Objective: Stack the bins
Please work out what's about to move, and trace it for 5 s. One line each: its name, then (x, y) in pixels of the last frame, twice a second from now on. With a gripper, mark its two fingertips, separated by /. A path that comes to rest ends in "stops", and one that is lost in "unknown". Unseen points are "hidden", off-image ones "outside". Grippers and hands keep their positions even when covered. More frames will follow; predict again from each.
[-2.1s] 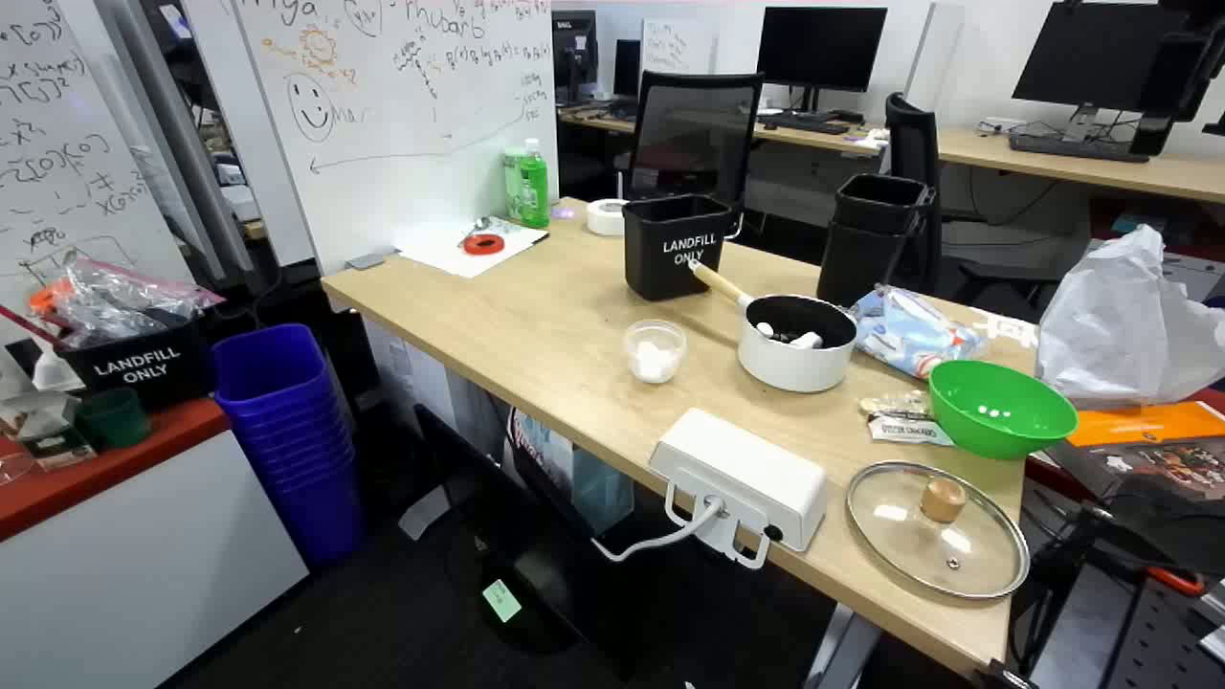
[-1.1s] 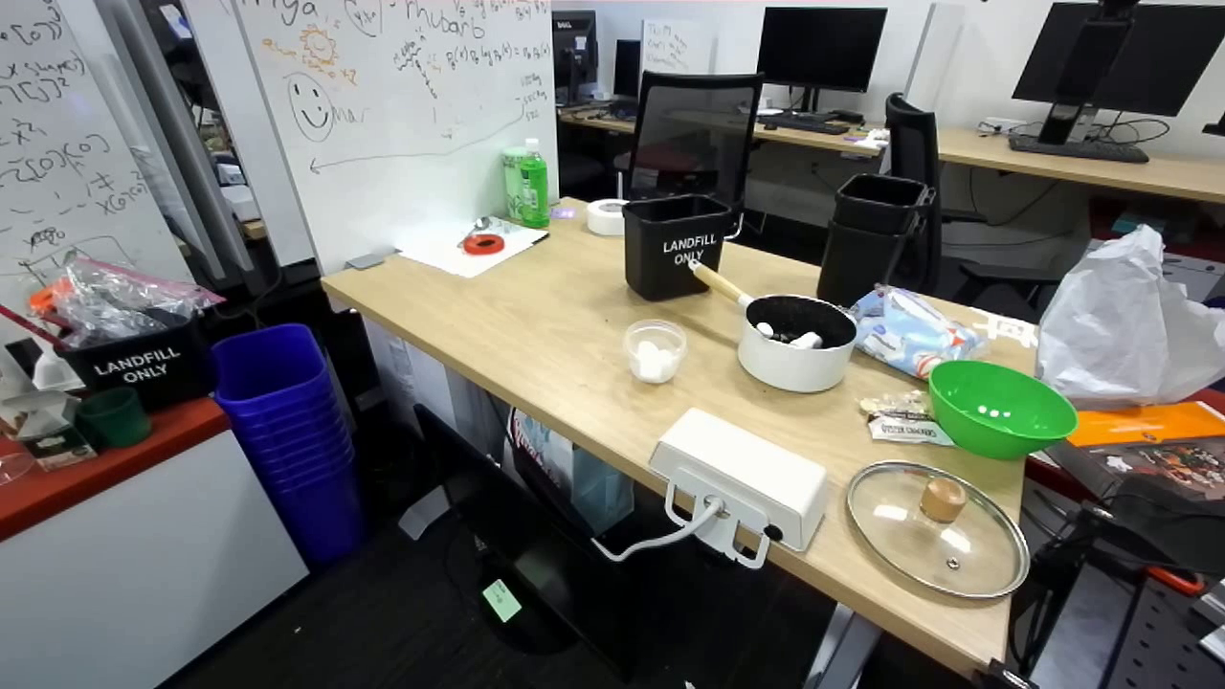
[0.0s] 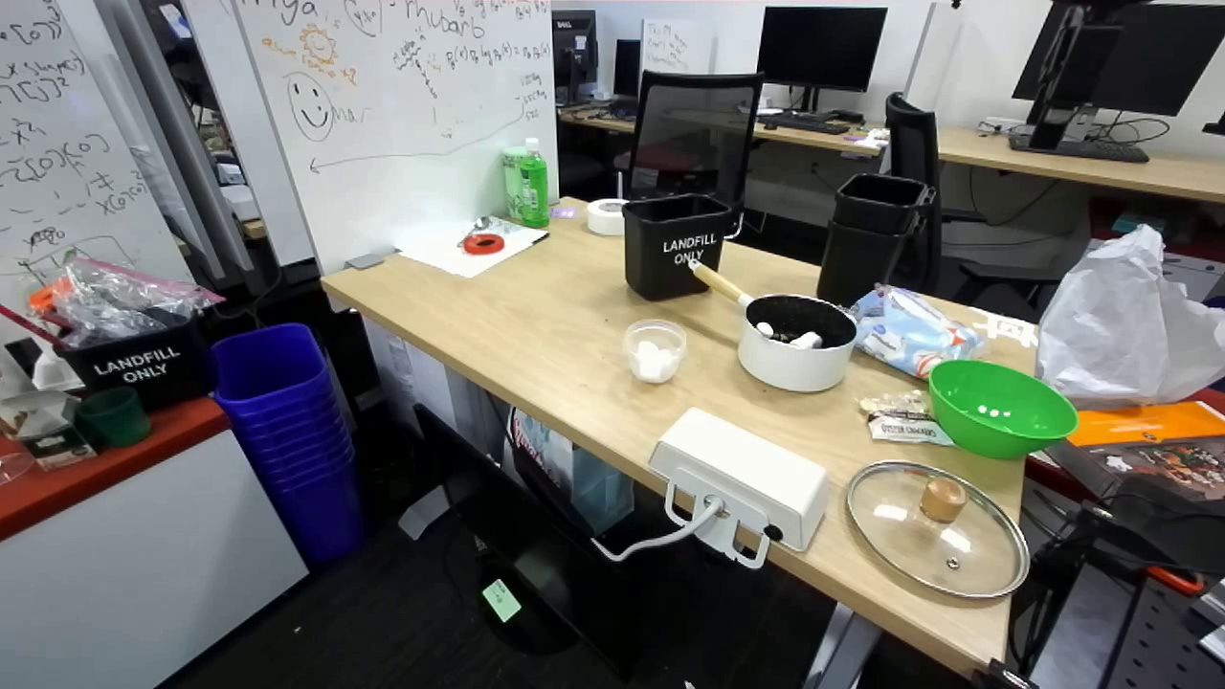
gripper: (1036, 123)/(1042, 146) (1021, 123)/(1026, 145) (973, 130)/(973, 147) (965, 131)/(963, 148) (946, 133)/(939, 148) (890, 127)/(872, 138) (875, 127)/(854, 138) (868, 128)/(846, 137) (801, 146)/(763, 153) (772, 175)/(721, 180) (771, 179)/(719, 183)

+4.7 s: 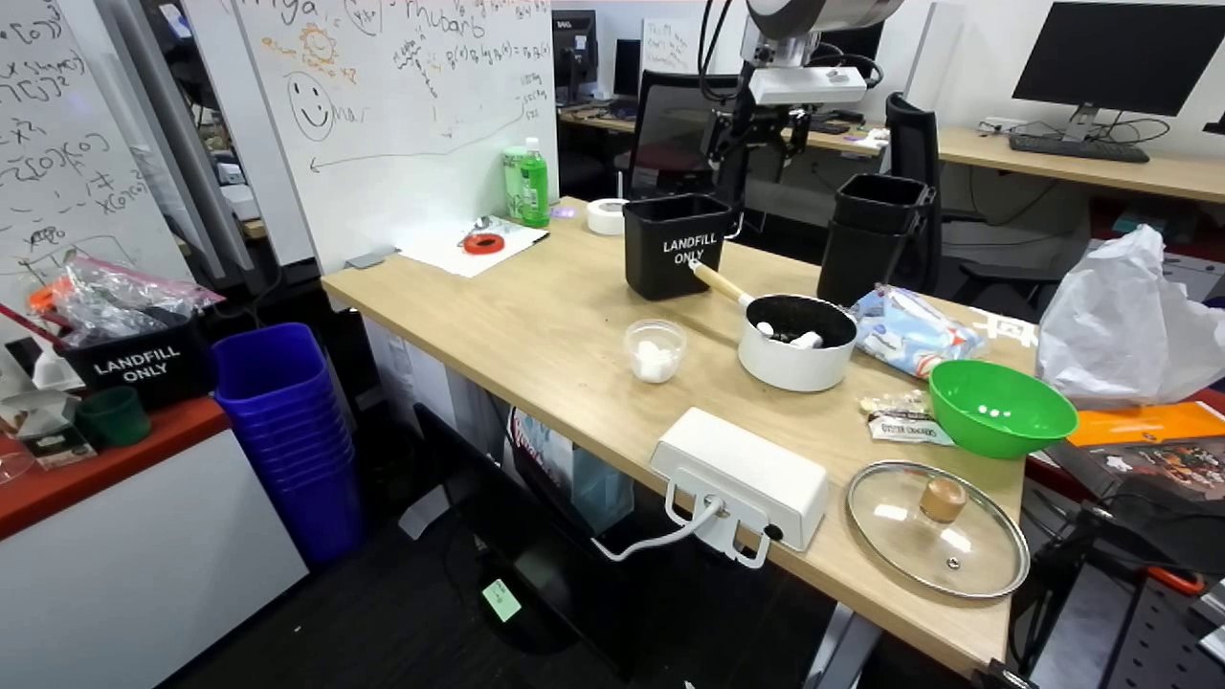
black bin labeled LANDFILL ONLY: (676, 247) (676, 247) (676, 247) (676, 247) (676, 247) (676, 247) (667, 234) (660, 212) (660, 185) (674, 157) (709, 145)
gripper: (771, 181)/(719, 185) (772, 184)/(718, 186) (757, 210)/(702, 203) (734, 221)/(687, 203) (722, 229)/(681, 207) (713, 235)/(682, 216) (702, 232)/(691, 226) (692, 214)/(688, 211) (688, 185)/(684, 183) (713, 135)/(708, 134) (756, 117)/(750, 115)

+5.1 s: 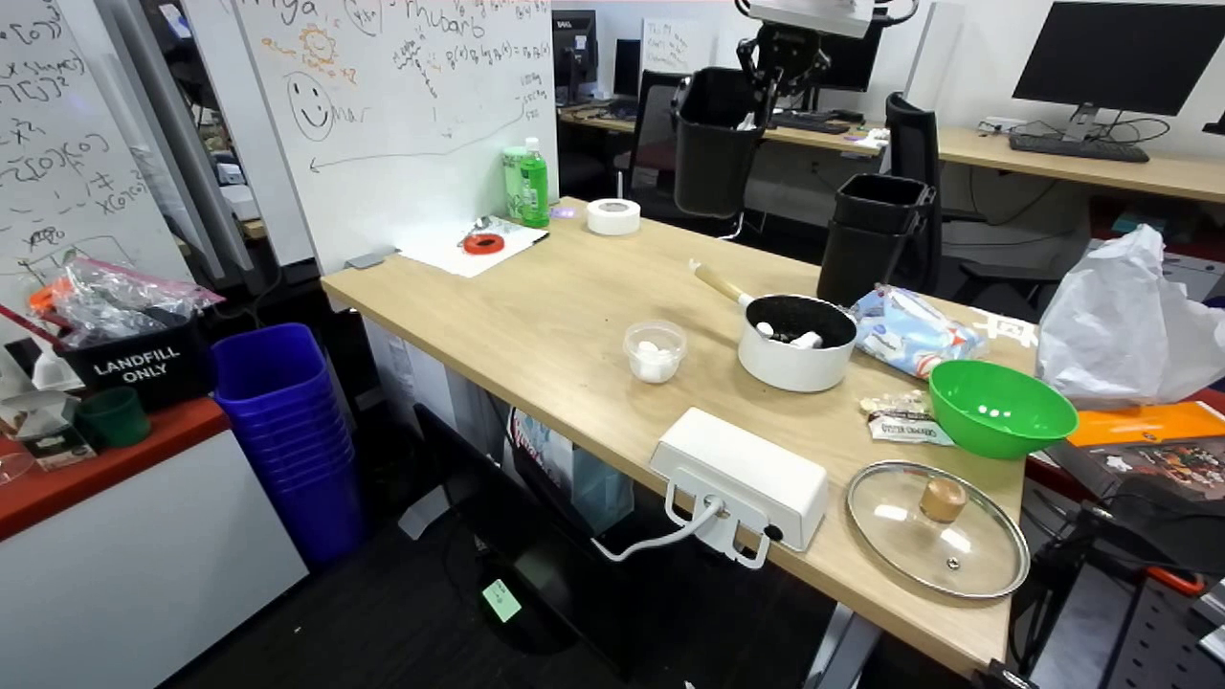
black bin labeled LANDFILL ONLY: (720, 144) (763, 165) (767, 167) (781, 149) (821, 104) (851, 92) (869, 97) (900, 103) (909, 108) (904, 111) (898, 124)
gripper: (766, 116)/(760, 115) (804, 134)/(798, 133) (805, 135)/(799, 134) (822, 117)/(816, 116) (875, 75)/(868, 74) (906, 63)/(900, 61) (906, 61)/(900, 60) (960, 65)/(953, 65) (957, 81)/(950, 81) stops

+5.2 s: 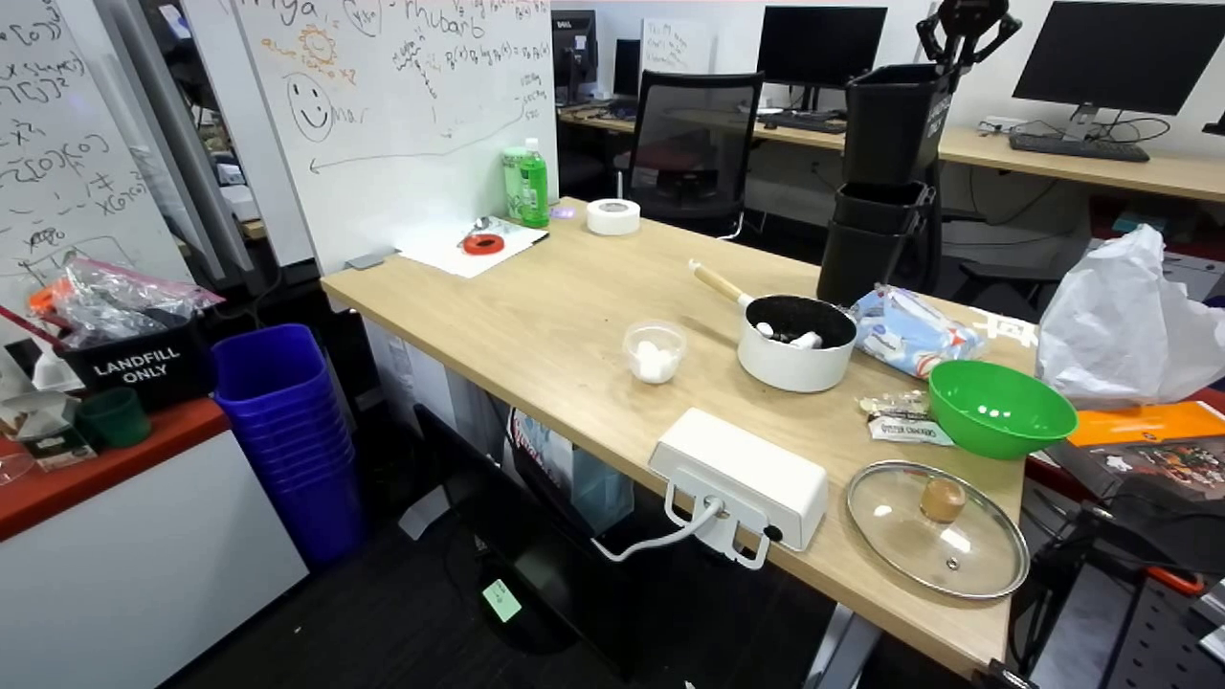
black bin labeled LANDFILL ONLY: (896, 132) (899, 143) (899, 153) (898, 163) (892, 178) (892, 190) stops
gripper: (951, 92)/(945, 92) (952, 103)/(945, 103) (957, 112)/(950, 112) (955, 119)/(948, 119) (941, 128)/(935, 128) (959, 119)/(924, 119) (974, 107)/(913, 106) (975, 105)/(913, 106) (967, 100)/(905, 100) (950, 81)/(885, 83) (954, 80)/(885, 87)

